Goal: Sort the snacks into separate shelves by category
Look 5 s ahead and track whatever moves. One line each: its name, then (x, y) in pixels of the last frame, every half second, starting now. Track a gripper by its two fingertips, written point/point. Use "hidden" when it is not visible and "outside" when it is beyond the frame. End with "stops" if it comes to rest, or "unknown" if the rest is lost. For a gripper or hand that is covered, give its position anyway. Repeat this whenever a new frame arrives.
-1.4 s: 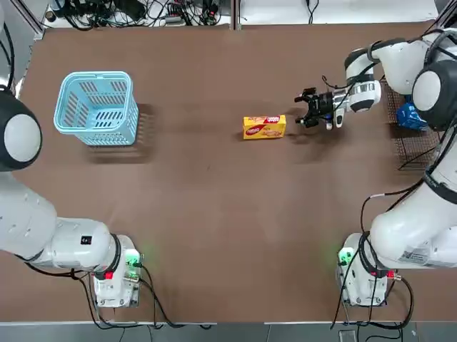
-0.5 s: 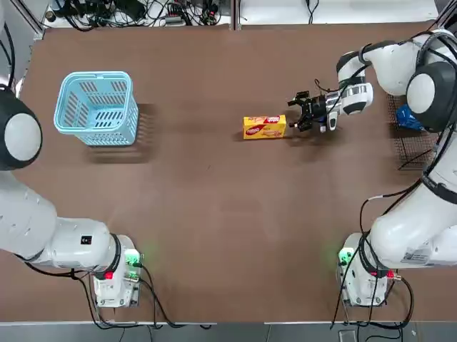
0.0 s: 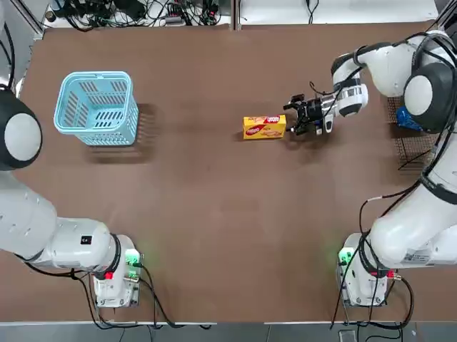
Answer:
yellow wafer box: (264, 128) (264, 127) (265, 127) (267, 126) (275, 119) (283, 113) (303, 107) (336, 97) (368, 76) (392, 62) (410, 53)
right gripper: (283, 108)/(287, 130) (284, 110)/(286, 129) (284, 113)/(284, 129) (286, 113)/(285, 127) (292, 102)/(294, 115) (299, 91)/(303, 103) (314, 79)/(322, 86) (338, 67)/(348, 67) (361, 47)/(370, 45) (381, 35)/(390, 32) (398, 29)/(407, 27)

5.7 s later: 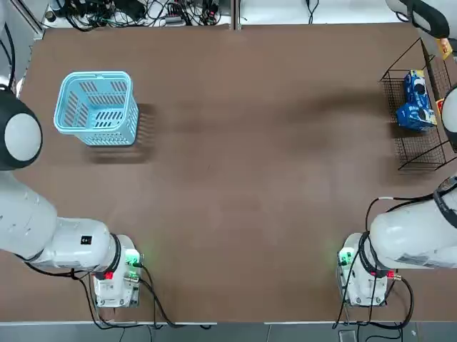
yellow wafer box: (436, 41) (441, 44) (449, 49) (449, 51) (436, 56) stops
right gripper: (422, 21)/(431, 19) (426, 24)/(436, 21) (434, 28)/(443, 26) (434, 30)/(445, 28) (425, 31)/(447, 28) (413, 33)/(438, 30) (401, 36)/(427, 32) (385, 34)/(412, 31) (374, 22)/(401, 21) (386, 8)/(414, 8) (395, 10)/(423, 10)

